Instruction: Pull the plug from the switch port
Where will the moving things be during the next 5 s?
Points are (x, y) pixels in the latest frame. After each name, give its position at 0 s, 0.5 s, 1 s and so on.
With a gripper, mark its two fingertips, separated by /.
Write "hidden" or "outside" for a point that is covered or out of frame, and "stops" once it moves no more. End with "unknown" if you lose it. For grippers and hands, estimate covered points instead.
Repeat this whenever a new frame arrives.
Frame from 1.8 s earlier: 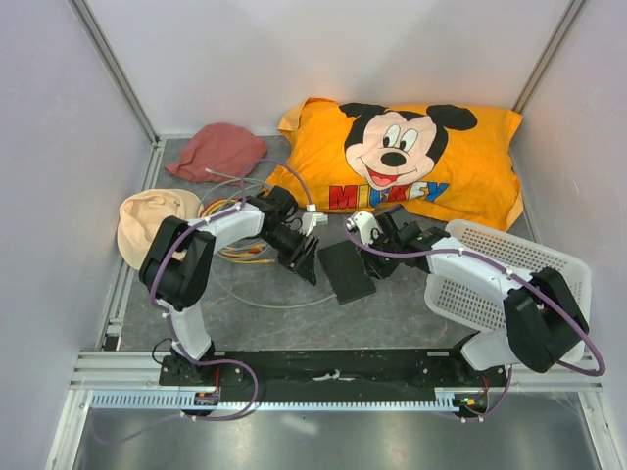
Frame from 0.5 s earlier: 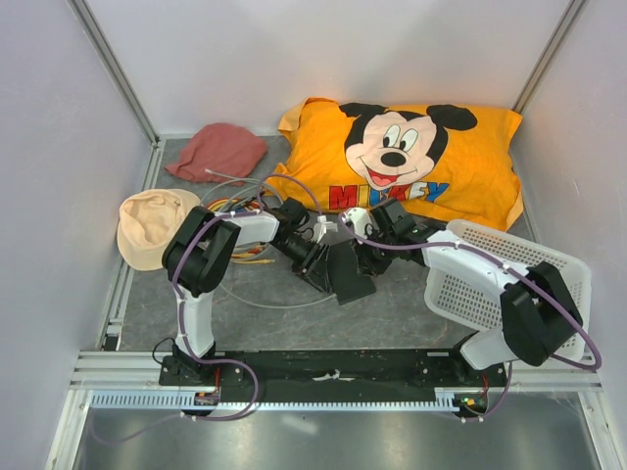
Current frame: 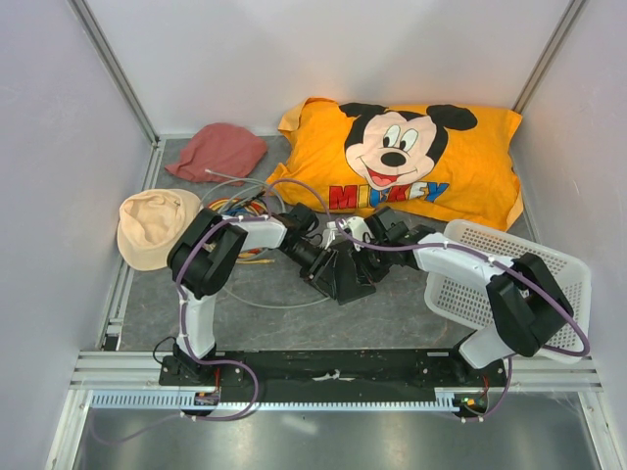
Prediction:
black network switch: (347, 271) (347, 271) (347, 271) (347, 271) (357, 268) (365, 264) stops
robot's left gripper: (331, 296)/(336, 297) (332, 297)/(337, 299) (332, 297)/(336, 299) (330, 297)/(335, 299) (328, 276)/(334, 279) (338, 273)/(344, 274) (339, 281)/(345, 283) (347, 287)/(354, 287) (356, 286)/(361, 285) stops
robot's right gripper: (357, 283)/(357, 283) (356, 284)/(356, 284) (356, 283)/(356, 283) (355, 282)/(355, 282) (355, 281)/(355, 281) (364, 274)/(364, 274) (375, 267)/(375, 267) (374, 269)/(374, 269) stops

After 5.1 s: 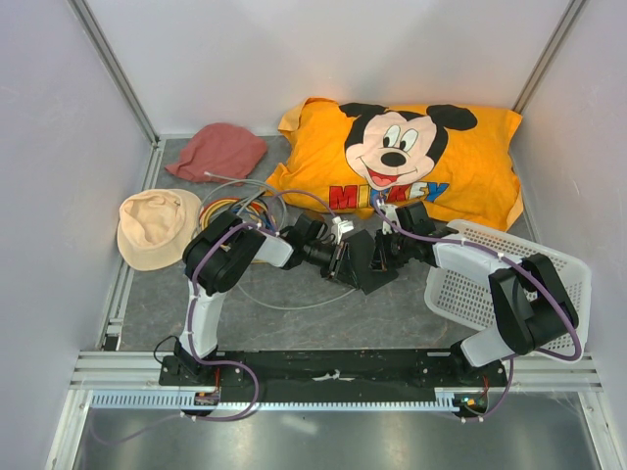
grey ethernet cable: (265, 245) (264, 245) (263, 245) (261, 246) (259, 252) (257, 254) (253, 249) (249, 243) (246, 238) (244, 233) (242, 230)
robot's left gripper: (358, 287)/(359, 287) (358, 288)/(358, 288) (352, 291)/(352, 291) (347, 294)/(347, 294) (341, 306)/(341, 306) (336, 307)/(336, 307) (330, 297)/(330, 297) (311, 287)/(311, 287) (269, 236)/(269, 236) (265, 188)/(267, 188) (264, 201)/(281, 202)

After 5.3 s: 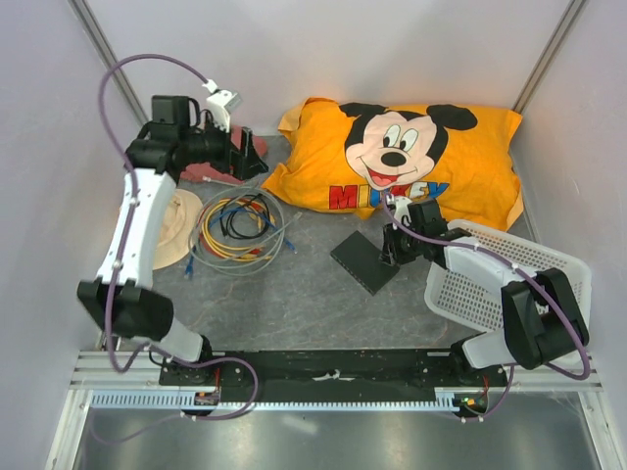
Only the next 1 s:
robot's left gripper: (244, 156)/(267, 167) (228, 164)/(255, 177) (229, 170)/(256, 183)
robot's right gripper: (380, 259)/(384, 258) (399, 251)/(399, 251) (376, 270)/(376, 270)

